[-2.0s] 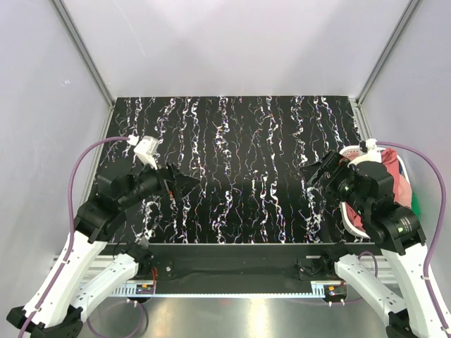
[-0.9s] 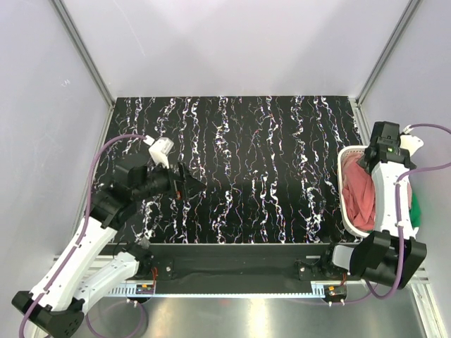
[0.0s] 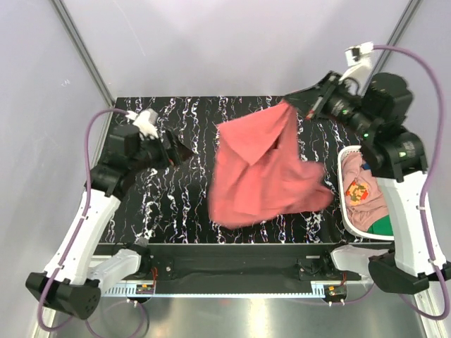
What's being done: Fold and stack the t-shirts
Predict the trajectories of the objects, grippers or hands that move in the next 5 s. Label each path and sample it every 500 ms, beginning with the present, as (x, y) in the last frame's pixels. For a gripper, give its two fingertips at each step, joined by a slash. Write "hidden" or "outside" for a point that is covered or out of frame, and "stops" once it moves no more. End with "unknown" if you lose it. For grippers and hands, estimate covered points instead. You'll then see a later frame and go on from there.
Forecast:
coral red t-shirt: (264, 173) (240, 182) (224, 189) (224, 189) (229, 190) stops
robot's left gripper: (173, 156)/(193, 153) (158, 185)/(175, 174) (196, 195)/(211, 192) (213, 199)/(228, 201) (219, 195)/(219, 195) (168, 160)/(168, 160) (143, 170)/(143, 170) (139, 171)/(139, 171) (148, 171)/(148, 171) (151, 172)/(151, 172) (151, 172)/(151, 172)
robot's right gripper: (283, 97)/(283, 97) (239, 156)/(252, 160) (260, 195)/(269, 198) (256, 201)/(264, 204) (261, 206)/(261, 206) (290, 187)/(290, 187) (306, 183)/(306, 183) (303, 166)/(310, 169) (228, 194)/(234, 192) (205, 220)/(211, 218) (210, 222)/(215, 220)

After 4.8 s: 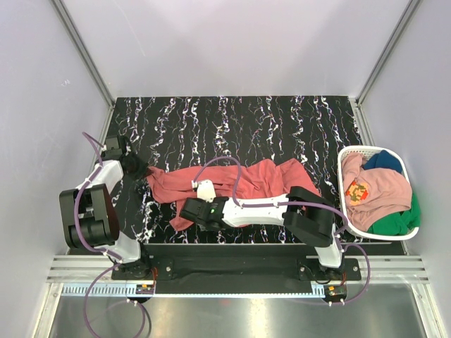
coral red t-shirt: (232, 192) (230, 190) (236, 187) (237, 185) (238, 184) (238, 184) (238, 184) (238, 184) (236, 178) (220, 140) (230, 141)
robot's left gripper: (151, 172)/(151, 172) (151, 172)/(151, 172) (136, 173)/(143, 166) (142, 171)/(153, 167) (145, 167)/(158, 165) (142, 171)/(155, 171) (147, 169)/(157, 170) (149, 166)/(155, 166) (152, 166)/(152, 166) (104, 95)/(104, 95) (60, 99)/(60, 99)
robot's right gripper: (207, 222)/(213, 220) (219, 220)/(219, 220) (269, 153)/(269, 153) (279, 138)/(279, 138) (277, 133)/(277, 133) (277, 133)/(277, 133) (277, 134)/(277, 134) (277, 135)/(277, 135) (278, 136)/(278, 136) (315, 81)/(315, 81) (447, 108)/(447, 108)

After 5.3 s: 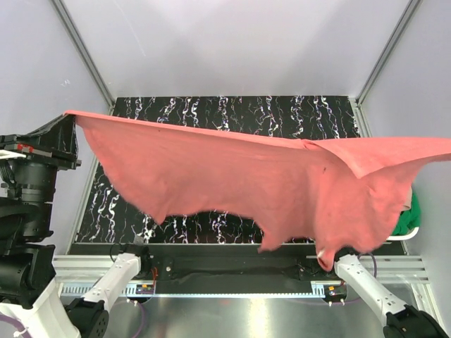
coral red t-shirt: (262, 180) (230, 185) (243, 202) (245, 209) (218, 174) (215, 156) (216, 155) (216, 157) (216, 160) stops
robot's left gripper: (69, 111)/(69, 111) (85, 110)/(85, 110) (49, 167)/(49, 167) (78, 104)/(78, 104) (124, 108)/(124, 108) (133, 105)/(133, 105) (127, 109)/(127, 109) (132, 123)/(132, 123) (134, 133)/(134, 133) (135, 137)/(135, 137) (131, 150)/(136, 149)
robot's right gripper: outside (403, 101)/(403, 101) outside (415, 87)/(415, 87) (292, 83)/(292, 83) (279, 89)/(279, 89) (286, 90)/(286, 90) (286, 102)/(286, 102) (285, 110)/(285, 110) (281, 125)/(281, 125) (280, 137)/(280, 137)

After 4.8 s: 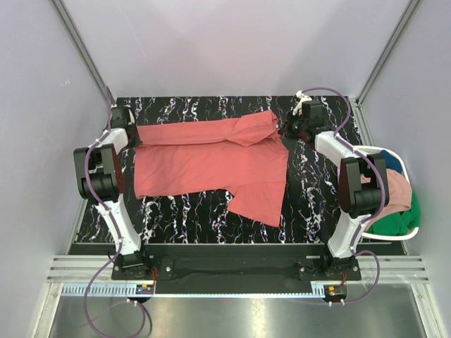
robot's left gripper: (134, 146)/(134, 146) (125, 150)/(134, 147) (138, 145)/(147, 142) (141, 152)/(149, 148) (141, 153)/(149, 149) (134, 144)/(144, 140) (138, 145)/(147, 141) stops
robot's right gripper: (280, 132)/(280, 132) (279, 144)/(279, 144) (279, 157)/(279, 157) (279, 147)/(279, 147) (277, 160)/(278, 160) (276, 136)/(283, 138) (275, 132)/(282, 134) (272, 124)/(277, 126) (277, 118)/(277, 118) (280, 113)/(280, 113) (283, 115)/(283, 115)

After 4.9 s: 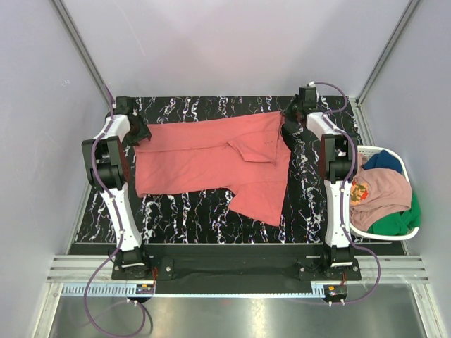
robot's left gripper: (138, 145)/(148, 140) (140, 140)/(150, 134) (156, 124)/(167, 119) (162, 154)/(172, 149) (162, 158)/(173, 152) stops
robot's right gripper: (283, 114)/(283, 114) (285, 119)/(287, 121) (293, 114)/(296, 115) (240, 147)/(240, 147) (241, 157)/(241, 156) (245, 154)/(245, 154) (246, 153)/(248, 152) (250, 148)/(252, 146) (243, 148)/(245, 147) (243, 150)/(246, 148) (245, 154)/(246, 153)

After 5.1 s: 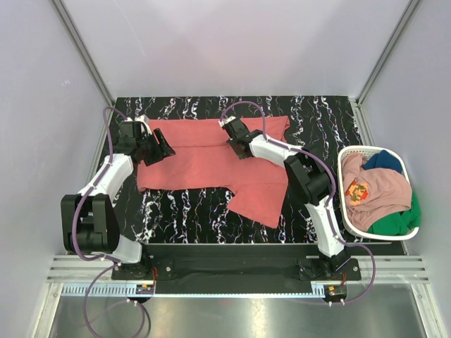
robot's left gripper: (162, 158)/(174, 152) (163, 158)/(174, 152) (163, 158)/(174, 152) (163, 158)/(174, 152) (162, 156)/(174, 150) (132, 171)/(143, 160) (124, 193)/(133, 179) (137, 196)/(137, 196) (146, 198)/(146, 198) (136, 194)/(136, 194) (134, 187)/(134, 187)
robot's right gripper: (246, 153)/(246, 153) (244, 155)/(244, 155) (238, 159)/(238, 159) (233, 158)/(233, 158) (233, 160)/(237, 159) (271, 168)/(273, 168) (275, 172)/(276, 173) (274, 175)/(276, 175) (272, 177)/(274, 178) stops

